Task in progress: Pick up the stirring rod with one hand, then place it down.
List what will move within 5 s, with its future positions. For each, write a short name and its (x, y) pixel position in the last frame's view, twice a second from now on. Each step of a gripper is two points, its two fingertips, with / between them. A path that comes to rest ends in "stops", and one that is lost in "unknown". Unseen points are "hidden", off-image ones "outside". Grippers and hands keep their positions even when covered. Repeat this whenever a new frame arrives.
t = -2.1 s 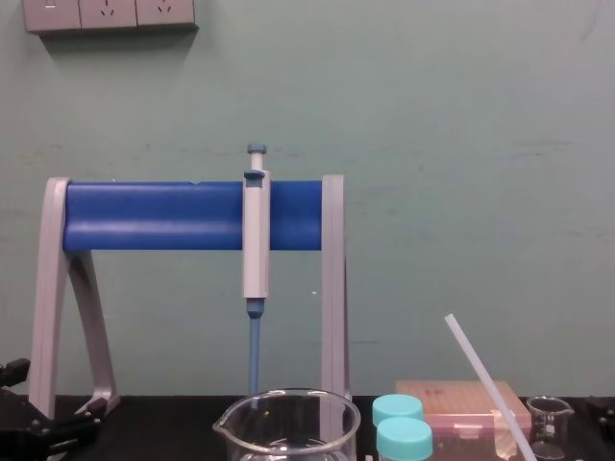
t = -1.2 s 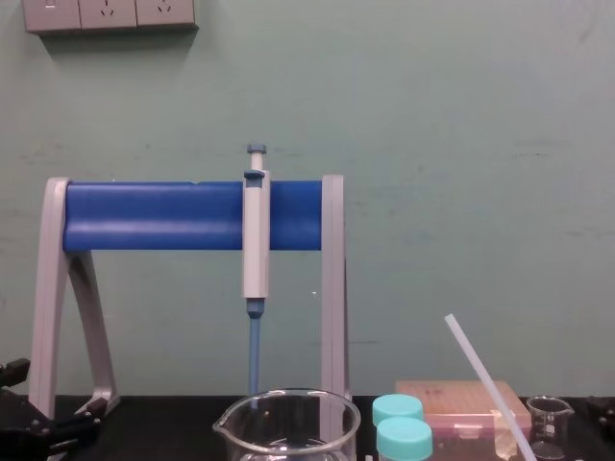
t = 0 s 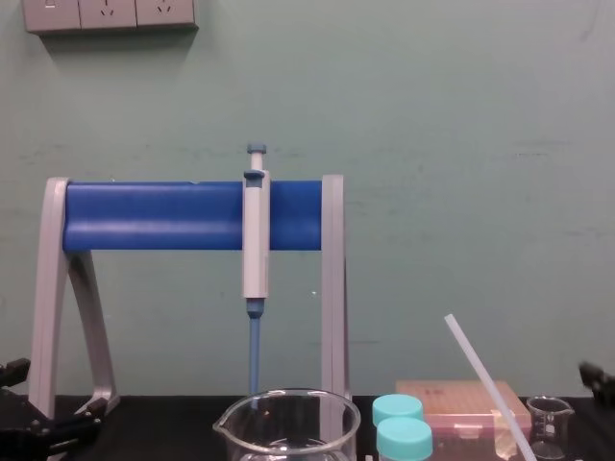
white plastic stirring rod: (510, 424) (510, 424) (510, 424) (510, 424) (510, 424) (510, 424) (511, 424) (514, 424) (516, 424) (516, 411) (518, 347)
right black gripper: (584, 373)/(613, 338) (518, 302)/(586, 259) (465, 297)/(528, 264) (447, 322)/(504, 295) (442, 345)/(497, 318) (437, 369)/(491, 342) (439, 381)/(484, 357) (452, 375)/(477, 362) (462, 371)/(472, 366) (463, 356)/(473, 351) (466, 282)/(477, 277)

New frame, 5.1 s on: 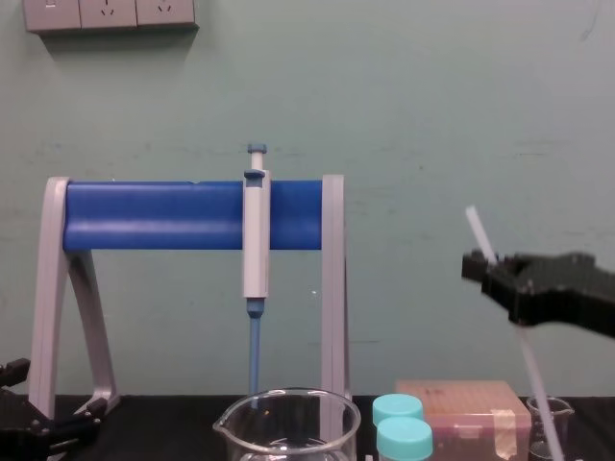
white plastic stirring rod: (518, 334) (552, 274) (592, 291) (595, 298) stops
right black gripper: (467, 267)/(478, 262) (509, 204)/(521, 198) (553, 219)/(566, 213) (556, 226)/(569, 220) stops

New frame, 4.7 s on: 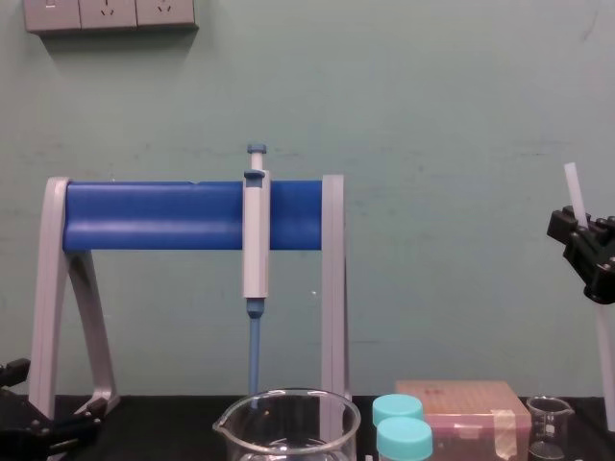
white plastic stirring rod: (594, 297) (594, 297) (594, 297) (557, 298) (529, 311) (524, 326) (520, 340) (523, 367) (523, 386) (523, 402) (524, 413)
right black gripper: (554, 224)/(568, 218) (554, 224)/(568, 218) (554, 224)/(568, 218) (514, 224)/(528, 217) (481, 236)/(495, 230) (477, 252)/(490, 245) (473, 267)/(485, 260) (473, 295)/(484, 289) (472, 319)/(483, 313) (471, 340)/(482, 333) (473, 353)/(483, 347)

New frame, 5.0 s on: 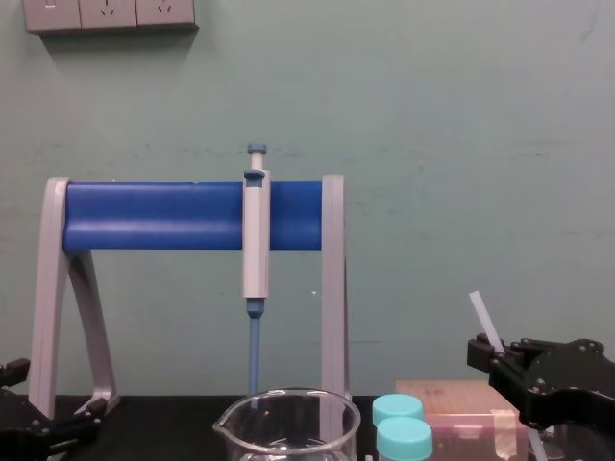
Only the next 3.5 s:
white plastic stirring rod: (524, 413) (516, 413) (511, 424) stops
right black gripper: (473, 353)/(483, 347) (463, 354)/(484, 339) (449, 360)/(492, 333) (443, 362)/(499, 327) (477, 290)/(544, 258) (534, 296)/(603, 266) (557, 354)/(613, 327) (562, 379)/(613, 352)

